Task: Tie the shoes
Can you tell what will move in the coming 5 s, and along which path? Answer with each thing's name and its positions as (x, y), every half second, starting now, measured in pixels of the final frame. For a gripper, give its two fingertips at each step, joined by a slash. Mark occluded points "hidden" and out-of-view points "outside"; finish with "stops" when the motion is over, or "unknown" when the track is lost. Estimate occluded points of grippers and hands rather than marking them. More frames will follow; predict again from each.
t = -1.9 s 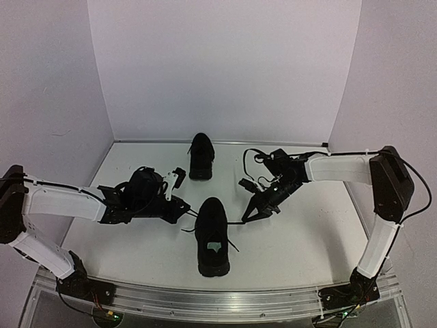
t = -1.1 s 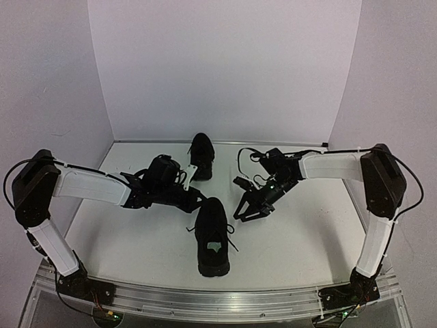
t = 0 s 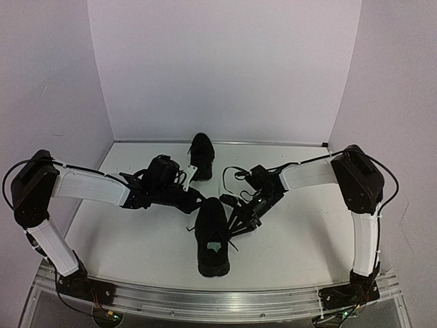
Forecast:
left gripper: (208, 200)/(206, 203) (208, 200)/(206, 203) (207, 200)/(205, 203) (207, 200)/(205, 203) (207, 200)/(205, 203) (206, 200)/(204, 202) (204, 199)/(203, 202) (202, 199)/(201, 202) (201, 197)/(200, 200) (200, 194)/(199, 197) (195, 200)/(196, 207)
right gripper: (225, 232)/(229, 236) (226, 233)/(228, 236) (231, 222)/(233, 226) (231, 225)/(233, 229) (227, 231)/(232, 234) (228, 233)/(231, 235) (232, 234)/(234, 236) (236, 233)/(238, 235) (237, 230)/(239, 232) (237, 225)/(239, 228) (235, 225)/(237, 228)

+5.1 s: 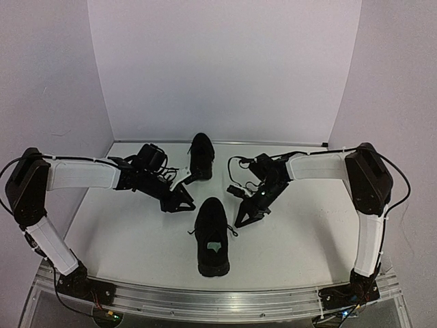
left gripper: (194, 201)/(195, 208) (205, 208)/(201, 216) (208, 215)/(203, 221) (205, 217)/(203, 220) (199, 214)/(198, 216) (190, 209)/(188, 210) (183, 210)/(181, 212) (186, 206)/(184, 209) (204, 196)/(202, 199) (211, 202)/(207, 208) (216, 210)/(210, 217)
right gripper: (234, 225)/(237, 228) (233, 226)/(239, 228) (233, 225)/(238, 228) (231, 225)/(236, 227) (228, 225)/(233, 228) (226, 228)/(231, 230) (225, 229)/(229, 232) (225, 228)/(227, 231) (227, 223)/(229, 225) stops

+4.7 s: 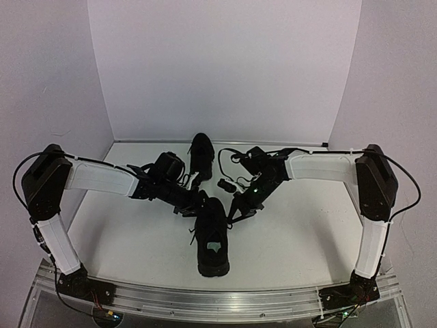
left gripper: (213, 207)/(208, 215) (218, 211)/(212, 218) (224, 210)/(219, 216) (224, 211)/(221, 214) (216, 208)/(214, 212) (208, 204)/(206, 208) (208, 203)/(206, 208) (208, 203)/(205, 208) (208, 202)/(204, 208) (208, 195)/(195, 201) (215, 243)/(202, 247)
right gripper: (227, 221)/(229, 223) (228, 221)/(229, 224) (228, 222)/(230, 225) (229, 222)/(230, 225) (232, 226)/(234, 229) (236, 232)/(238, 234) (235, 232)/(238, 234) (234, 232)/(238, 234) (234, 232)/(238, 234) (225, 213)/(228, 215) (232, 198)/(245, 196)

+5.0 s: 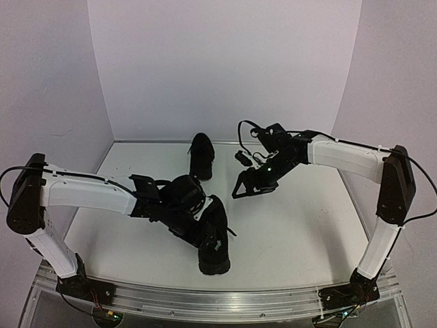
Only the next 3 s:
black shoe: (212, 236) (195, 214) (165, 173) (158, 151) (169, 154) stops
black shoelace: (212, 224) (196, 196) (166, 154) (158, 136) (169, 142) stops
left gripper: (216, 246)/(202, 250) (194, 219)/(182, 222) (163, 175)/(153, 178) (156, 151)/(149, 153) (168, 150)/(159, 152) (166, 151)/(152, 155) (158, 162)/(139, 170)
right gripper: (232, 197)/(247, 195) (232, 197)/(247, 195) (232, 192)/(249, 191) (234, 186)/(253, 186) (236, 183)/(256, 184) (238, 183)/(258, 185) (242, 181)/(260, 183)

